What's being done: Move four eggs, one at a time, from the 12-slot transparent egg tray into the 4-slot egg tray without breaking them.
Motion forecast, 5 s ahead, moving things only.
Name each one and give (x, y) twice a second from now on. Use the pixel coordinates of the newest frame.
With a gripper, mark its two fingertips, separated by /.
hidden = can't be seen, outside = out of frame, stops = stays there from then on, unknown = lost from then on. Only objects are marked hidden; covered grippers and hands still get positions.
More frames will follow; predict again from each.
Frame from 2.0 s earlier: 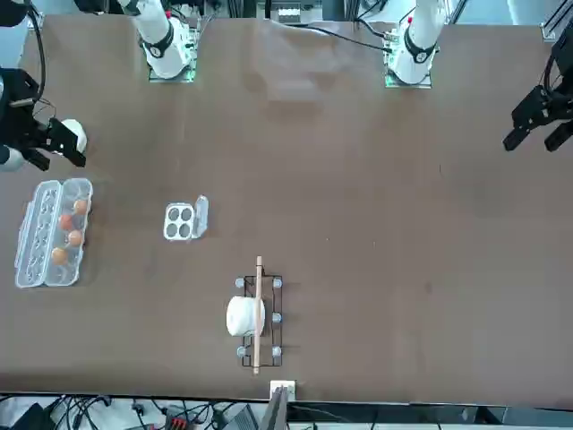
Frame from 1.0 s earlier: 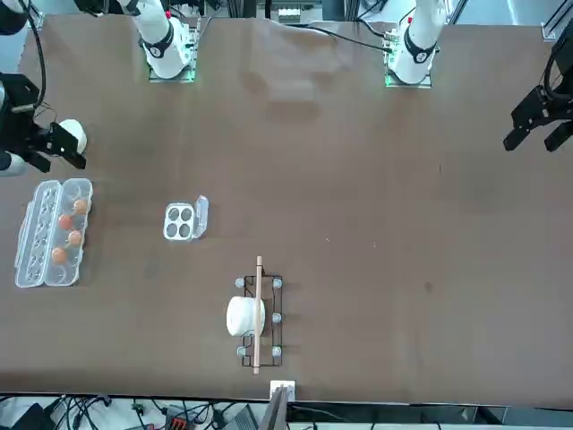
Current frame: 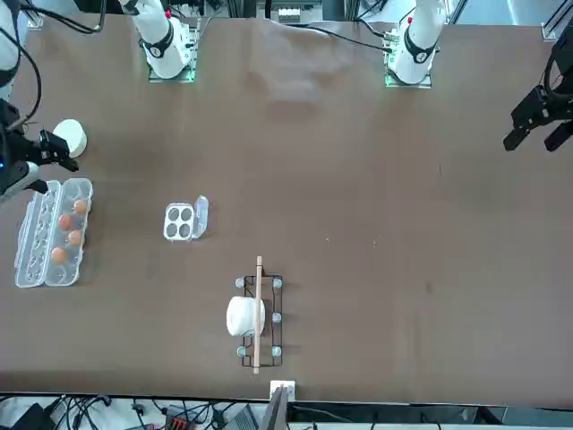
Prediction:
left gripper: (77, 169)/(46, 191) (74, 170)/(47, 197) (76, 166)/(55, 195) (70, 171)/(55, 201) (73, 183)/(63, 212) (78, 189)/(69, 217) (83, 192)/(74, 219) (84, 192)/(76, 219) (85, 194)/(78, 219) stops

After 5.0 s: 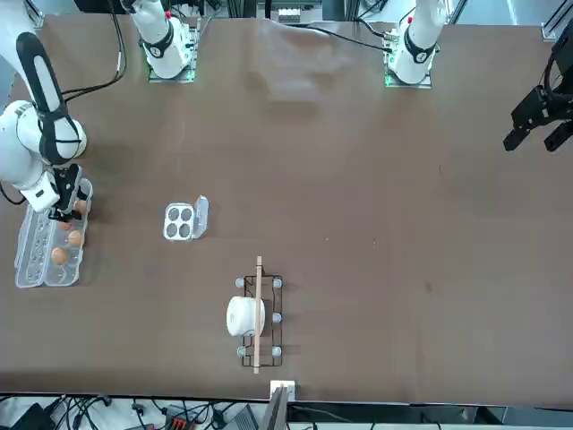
brown egg: (81, 207) (80, 207) (71, 202) (71, 195) (85, 186) (121, 197) (157, 208) hidden hidden hidden hidden
left gripper: (86, 198)/(81, 217) (85, 197)/(80, 217) (75, 193)/(69, 213) (78, 184)/(69, 205) (93, 176)/(81, 196) (129, 186)/(118, 205) (166, 196)/(155, 214) (185, 201)/(174, 218) (190, 202)/(179, 219) stops

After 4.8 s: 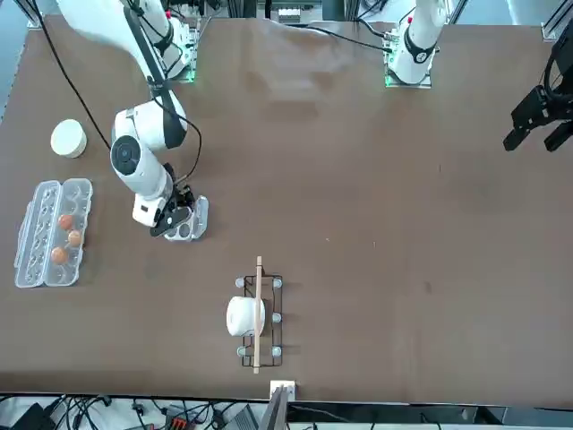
left gripper: (191, 204)/(181, 220) (192, 203)/(181, 221) (192, 202)/(181, 222) (191, 202)/(180, 223) (170, 205)/(157, 229) (127, 212)/(112, 240) (85, 219)/(68, 250) (76, 222)/(66, 254) (74, 228)/(65, 258) (78, 228)/(70, 256) (81, 228)/(75, 253)

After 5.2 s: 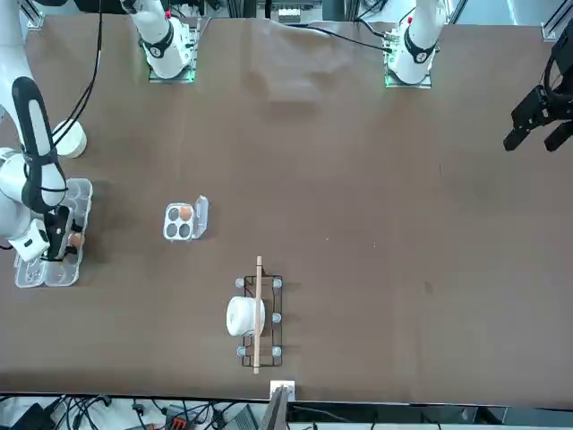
brown egg: (76, 239) (74, 239) (62, 228) (89, 228) (117, 227) (153, 230) (179, 229) (181, 229) stops
left gripper: (81, 229)/(76, 251) (81, 229)/(75, 250) (67, 219)/(61, 239) (96, 218)/(86, 237) (125, 217)/(110, 235) (162, 222)/(147, 238) (186, 222)/(174, 237) (189, 223)/(176, 236) stops

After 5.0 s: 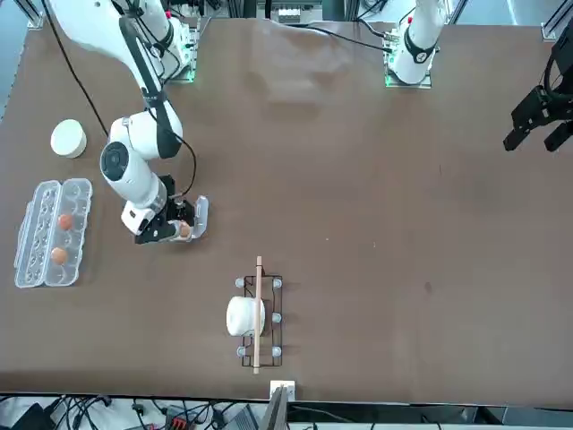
left gripper: (192, 220)/(176, 238) (177, 219)/(156, 233) (139, 212)/(114, 227) (102, 200)/(79, 222) (86, 198)/(66, 222) (77, 198)/(60, 225) (68, 199)/(54, 228) (69, 202)/(56, 230) (71, 208)/(58, 235) stops

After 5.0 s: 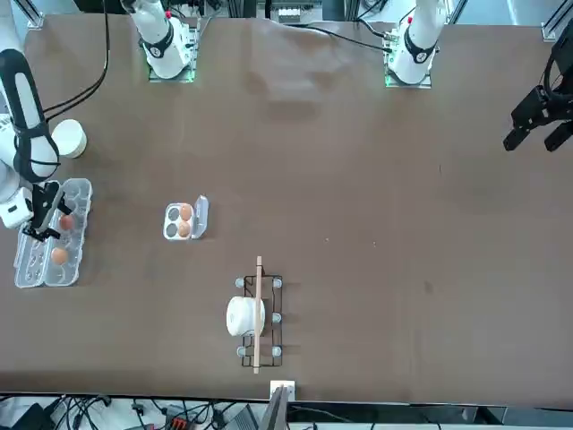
reddish-brown egg: (65, 221) (65, 221) (65, 222) (65, 221) (64, 221) (60, 217) (58, 205) (85, 201) (122, 203) (153, 208) (168, 211)
left gripper: (71, 211)/(60, 236) (71, 211)/(61, 236) (71, 212)/(63, 233) (71, 212)/(63, 231) (69, 212)/(61, 231) (64, 207)/(56, 226) (63, 194)/(54, 215) (91, 190)/(79, 211) (128, 193)/(115, 212) (159, 198)/(146, 216) (175, 201)/(162, 218)

